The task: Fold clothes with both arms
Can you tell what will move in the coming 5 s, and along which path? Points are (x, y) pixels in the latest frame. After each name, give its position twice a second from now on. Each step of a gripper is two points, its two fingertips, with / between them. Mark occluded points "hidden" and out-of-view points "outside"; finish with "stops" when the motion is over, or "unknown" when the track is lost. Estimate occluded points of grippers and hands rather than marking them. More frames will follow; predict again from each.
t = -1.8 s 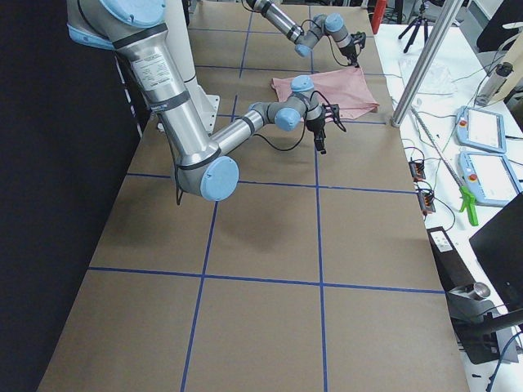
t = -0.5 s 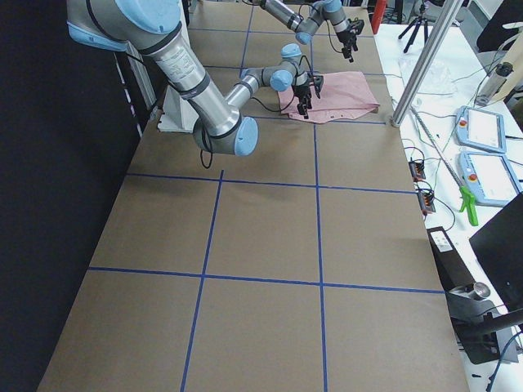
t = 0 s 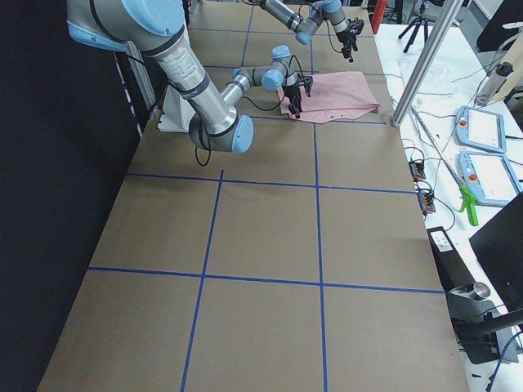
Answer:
pink shirt: (328, 96) (328, 96) (328, 96) (328, 96) (325, 99) (319, 103) (308, 109) (297, 115) stops
robot's left gripper: (356, 54)/(351, 65) (355, 55)/(351, 65) (354, 54)/(350, 65) (353, 54)/(349, 64) (353, 53)/(349, 63) (353, 53)/(349, 64) (353, 54)/(349, 64) (352, 54)/(348, 64) (332, 64)/(329, 71) (290, 71)/(287, 76) (257, 77)/(257, 82)
robot's right gripper: (300, 113)/(298, 119) (299, 116)/(297, 121) (297, 117)/(296, 120) (296, 118)/(295, 119) (296, 120)/(296, 120) (279, 125)/(279, 125) (256, 129)/(256, 129) (253, 123)/(251, 130) (253, 114)/(250, 127) stops

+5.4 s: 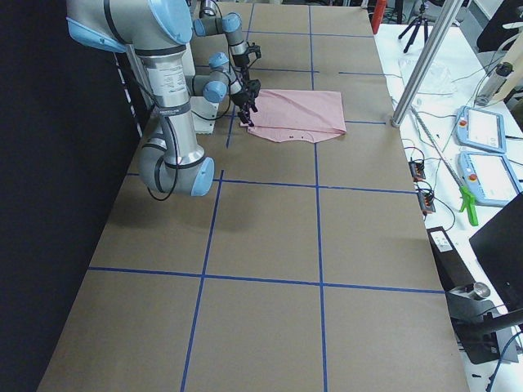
robot's right gripper: (256, 113)/(253, 127) (257, 114)/(253, 127) (257, 114)/(253, 127) (257, 114)/(253, 127) (257, 115)/(253, 128) (257, 115)/(253, 128) (257, 119)/(254, 128) (258, 121)/(255, 129) (254, 122)/(251, 129) stops

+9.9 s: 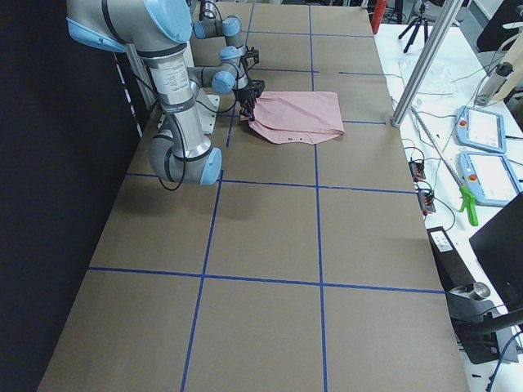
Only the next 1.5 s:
pink shirt: (295, 116) (284, 116) (274, 115) (266, 115)
robot's left gripper: (247, 92)/(247, 92) (239, 69)/(239, 70) (236, 56)/(236, 56) (258, 68)/(258, 69)
robot's right gripper: (253, 121)/(253, 121) (245, 105)/(245, 105) (238, 99)/(238, 100) (253, 107)/(253, 108)

